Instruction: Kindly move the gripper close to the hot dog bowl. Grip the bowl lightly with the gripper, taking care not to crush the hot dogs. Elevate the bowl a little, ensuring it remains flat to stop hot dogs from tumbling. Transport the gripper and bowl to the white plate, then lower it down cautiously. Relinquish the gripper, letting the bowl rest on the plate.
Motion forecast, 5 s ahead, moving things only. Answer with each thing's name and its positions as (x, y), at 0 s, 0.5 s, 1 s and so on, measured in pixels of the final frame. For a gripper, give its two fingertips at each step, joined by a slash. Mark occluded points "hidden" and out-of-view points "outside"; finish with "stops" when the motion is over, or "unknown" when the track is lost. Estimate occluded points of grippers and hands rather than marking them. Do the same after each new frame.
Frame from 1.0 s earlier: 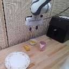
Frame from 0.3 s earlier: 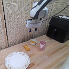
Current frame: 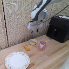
small white bowl: (33, 42) (33, 42) (33, 42) (33, 42) (33, 41) (32, 41) (32, 39) (32, 33) (31, 26) (29, 26) (26, 27)
yellow toy hot dog: (32, 42) (32, 42) (32, 42) (33, 41) (33, 40) (31, 40) (31, 38) (31, 33) (30, 26) (28, 25) (25, 27)
gripper: (37, 32)/(32, 33) (39, 34)/(35, 36) (39, 37)/(34, 38) (39, 40)/(34, 41) (38, 41)/(34, 42) (35, 40)/(34, 41) (35, 38)/(35, 38) (35, 33)/(35, 33) (34, 26)/(34, 26) (33, 20)/(33, 21) (31, 23)/(30, 23)

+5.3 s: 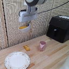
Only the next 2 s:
small white bowl: (24, 28) (20, 37) (18, 47) (18, 55) (19, 60)
yellow toy hot dog: (23, 28) (19, 37) (17, 48) (17, 56) (18, 60)
gripper: (28, 27)/(28, 27) (24, 34)/(24, 34) (20, 44)/(20, 44) (21, 53)/(21, 54) (22, 58)/(22, 58)

